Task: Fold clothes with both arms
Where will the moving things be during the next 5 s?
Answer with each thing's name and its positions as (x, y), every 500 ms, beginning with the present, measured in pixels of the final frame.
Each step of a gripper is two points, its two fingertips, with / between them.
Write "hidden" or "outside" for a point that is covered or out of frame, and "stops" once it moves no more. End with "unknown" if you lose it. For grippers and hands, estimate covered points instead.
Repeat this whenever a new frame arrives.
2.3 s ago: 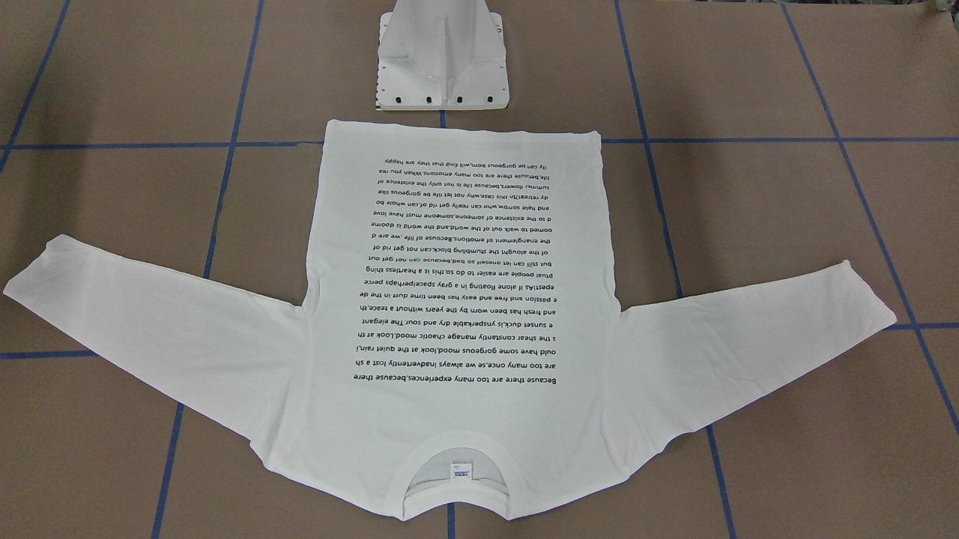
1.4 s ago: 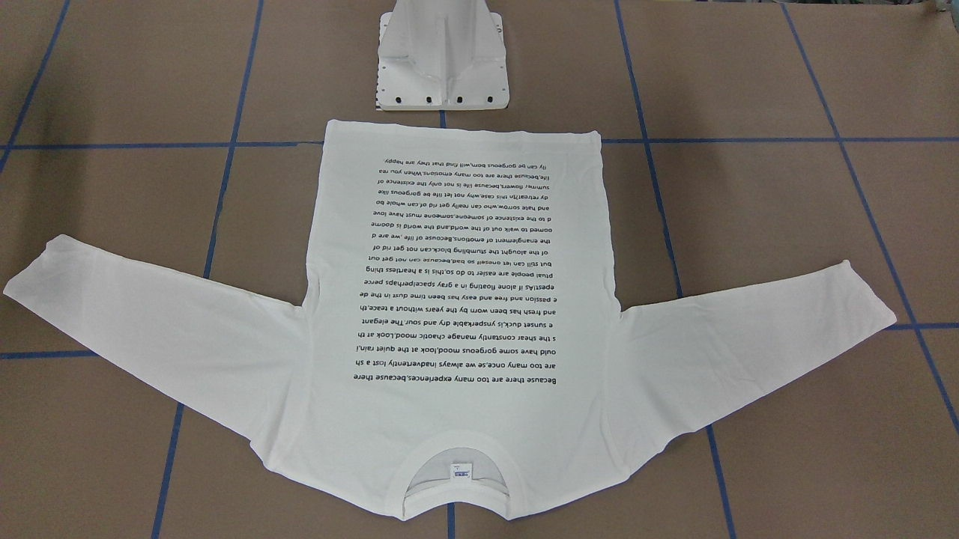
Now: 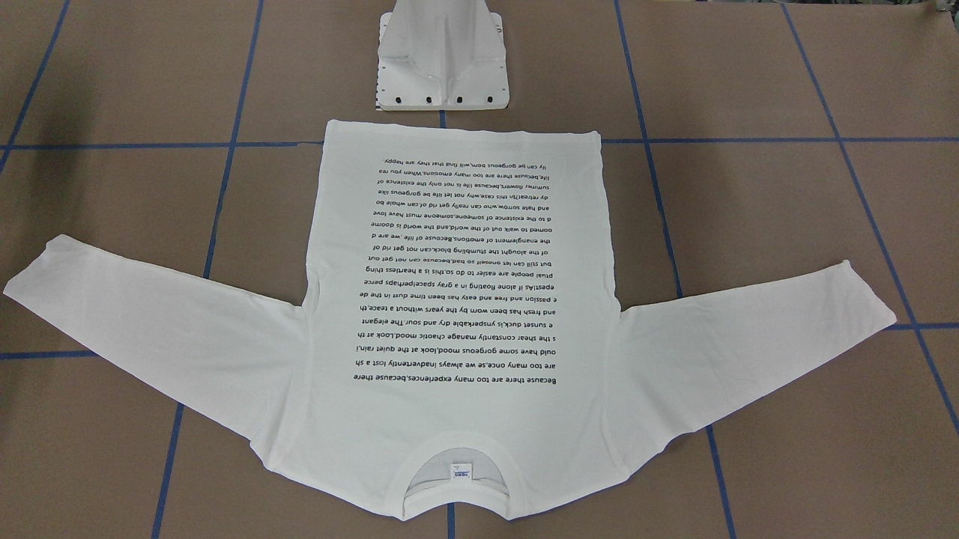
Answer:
white long-sleeved shirt with black text: (457, 323) (457, 323) (457, 323) (457, 323) (458, 324) (462, 325) (476, 326) (487, 326) (492, 326) stops
robot's right gripper: outside (54, 255)/(8, 254) (67, 258)/(34, 257) (57, 259)/(48, 259) (61, 258)/(59, 258) (100, 280)/(99, 279) (199, 303)/(197, 303) (321, 311)/(319, 311) (465, 332)/(462, 332) (531, 313)/(529, 313) (573, 285)/(571, 285)

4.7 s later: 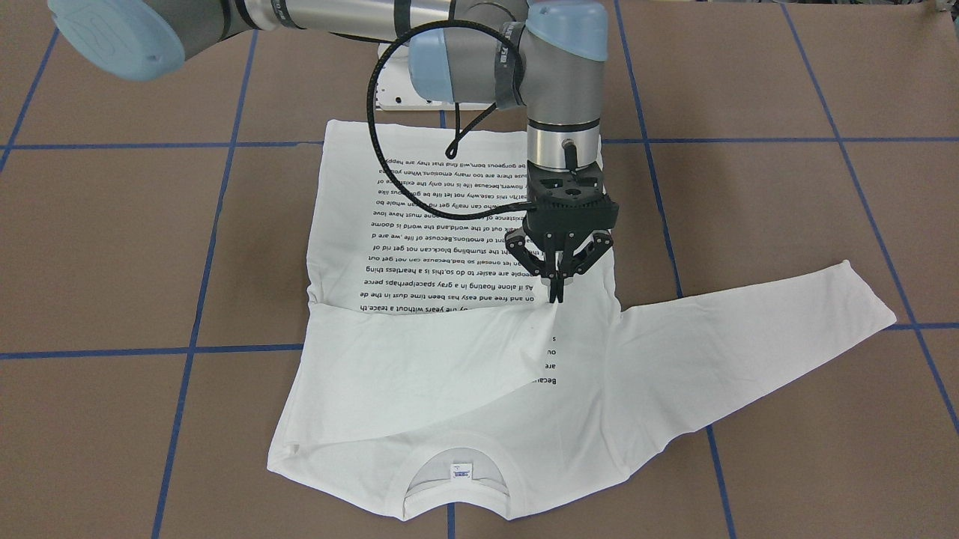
robot's left gripper: outside outside outside outside outside outside/(908, 239) (913, 270)/(857, 246) (898, 272)/(844, 251) (883, 274)/(832, 255) (868, 274)/(833, 261) (864, 274)/(831, 261)
robot's right gripper: (556, 301)/(554, 301) (576, 278)/(574, 278) (587, 274)/(564, 275) (588, 286)/(526, 288) (479, 355)/(412, 351) (273, 363)/(198, 367) (83, 341)/outside (38, 324)/outside stops

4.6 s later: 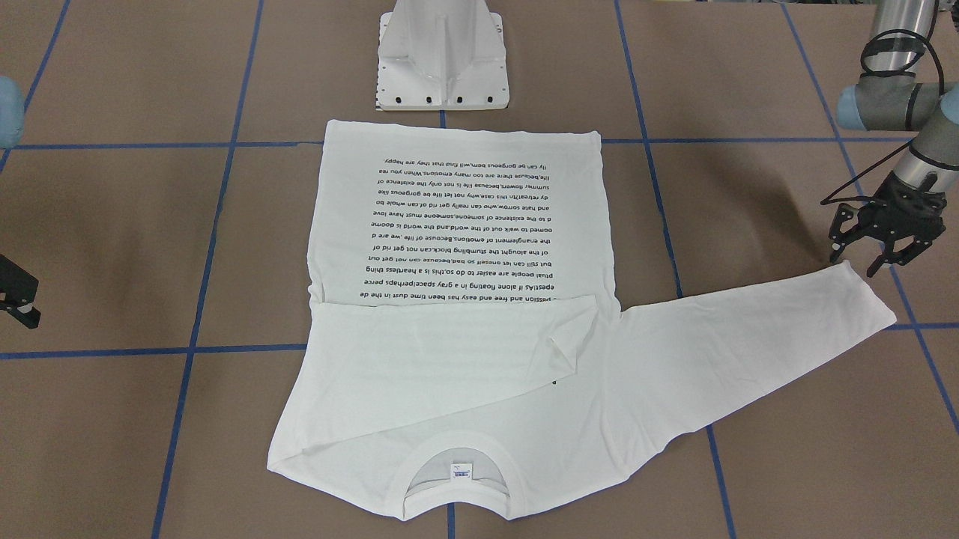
white long-sleeved shirt with black text: (499, 325) (499, 325) (499, 325) (498, 325) (490, 326) (480, 326) (469, 325) (460, 325) stops
robot's left gripper: (867, 274)/(833, 261) (860, 274)/(833, 263) (844, 271)/(843, 271) (835, 278)/(834, 277) (799, 312)/(798, 311) (702, 363)/(702, 363) (517, 345)/(516, 344) (402, 274)/(402, 274) (373, 240)/(373, 239) (385, 236)/(353, 219) (476, 262)/(422, 232)
robot's right gripper: (34, 323)/outside (34, 323)/outside (35, 323)/outside (35, 323)/outside (35, 323)/outside (35, 323)/outside (35, 324)/outside (35, 324)/outside (34, 325)/outside (36, 326)/outside (112, 335)/(32, 347)

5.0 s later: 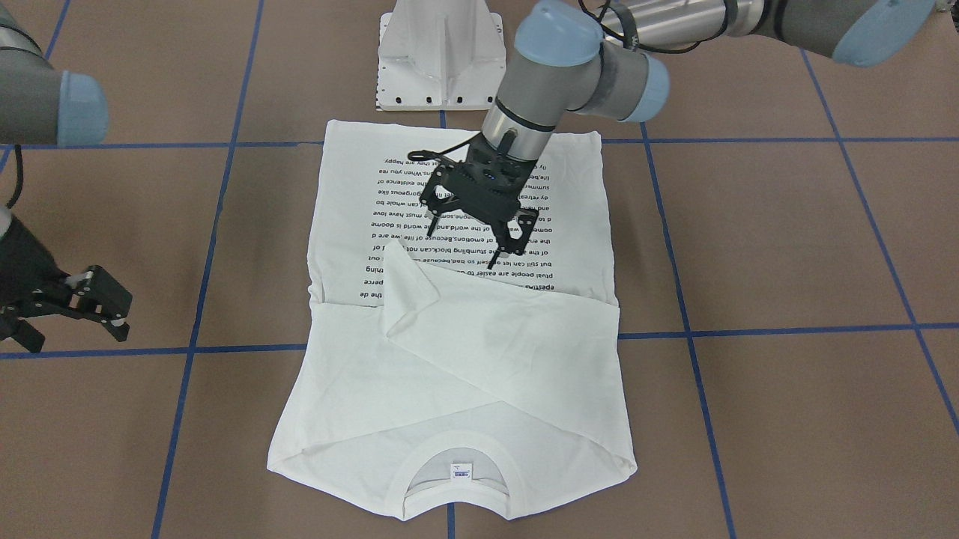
robot's left gripper: (488, 266)/(434, 236) (641, 315)/(584, 277) (693, 324)/(635, 283) stops
robot's right gripper: (123, 335)/(44, 346) (286, 315)/(218, 316) (405, 289)/(345, 282) (456, 303)/(409, 296) (458, 298)/(418, 292) (451, 300)/(416, 295) (437, 303)/(415, 301) (424, 304)/(423, 303) (380, 297)/(378, 297) (336, 293)/(335, 293) (347, 296)/(312, 293)

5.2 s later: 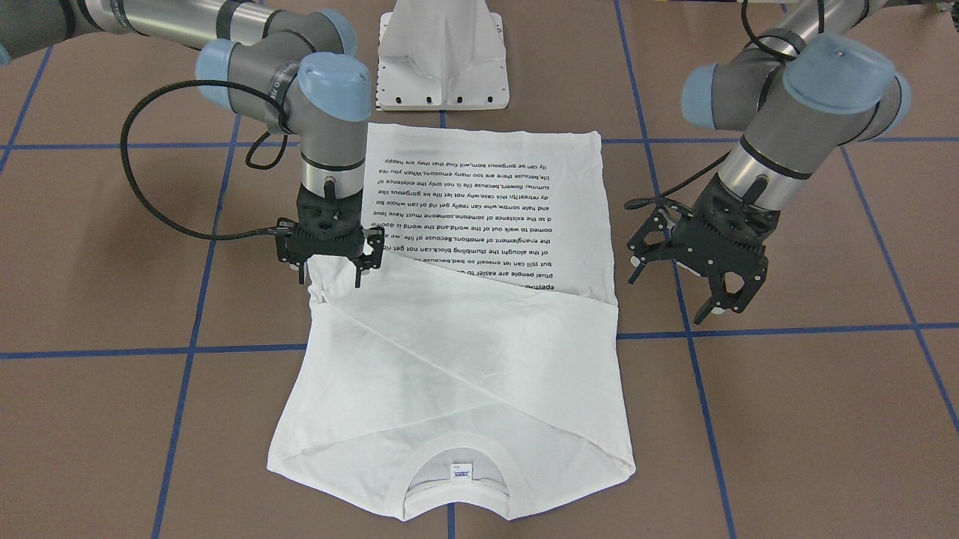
robot's left gripper: (694, 319)/(635, 282) (660, 259)/(605, 235) (637, 188)/(587, 172) (616, 157)/(572, 149) (609, 146)/(570, 140) (609, 143)/(572, 139) (601, 145)/(578, 142) (591, 144)/(587, 144) (585, 138)/(585, 138) (570, 126)/(569, 126) (562, 117)/(562, 117)
robot's right gripper: (353, 285)/(306, 282) (336, 211)/(278, 208) (334, 154)/(282, 149) (335, 145)/(283, 140) (334, 145)/(283, 141) (335, 146)/(283, 141) (335, 146)/(284, 141) (336, 145)/(285, 140) (339, 141)/(288, 137) (345, 128)/(301, 124) (350, 132)/(319, 129)

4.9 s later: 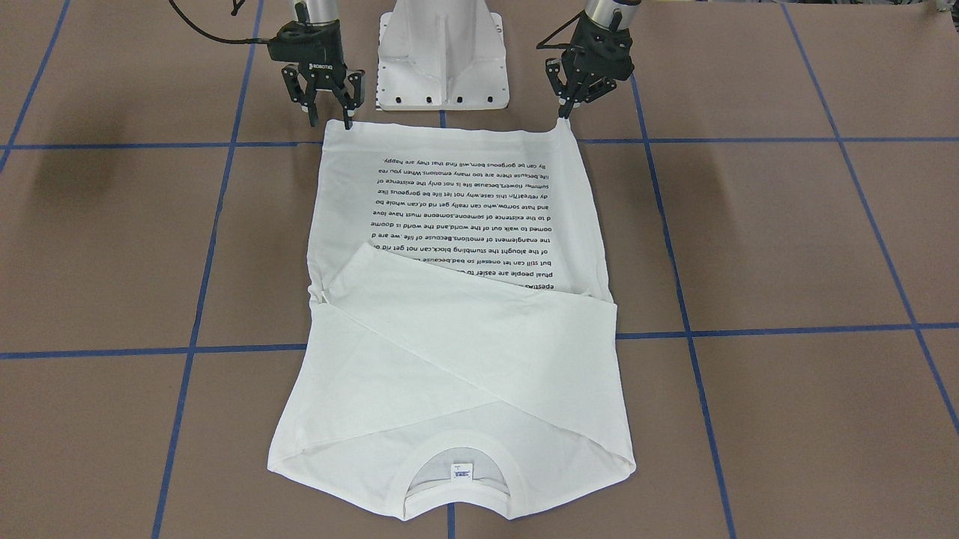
white long-sleeved shirt with black text: (456, 323) (456, 323) (456, 323) (456, 323) (455, 322) (453, 296) (452, 233) (452, 227) (453, 249) (456, 269) (461, 289)
robot's left gripper: (563, 118)/(562, 118) (562, 117)/(561, 116) (562, 116)/(561, 116) (561, 114)/(560, 114) (560, 112)/(560, 112) (556, 100)/(555, 100) (571, 17)/(570, 16) (568, 25)/(567, 25) (616, 135)/(615, 134) (637, 267)/(636, 267) (641, 340)/(640, 340)
robot's right gripper: (348, 129)/(316, 126) (349, 134)/(320, 132) (347, 133)/(320, 131) (345, 131)/(323, 130) (342, 130)/(333, 129) (324, 115)/(323, 115) (287, 44)/(285, 43) (280, 49)/(278, 49) (261, 126)/(259, 126) (278, 253)/(275, 252) (312, 333)/(310, 332)

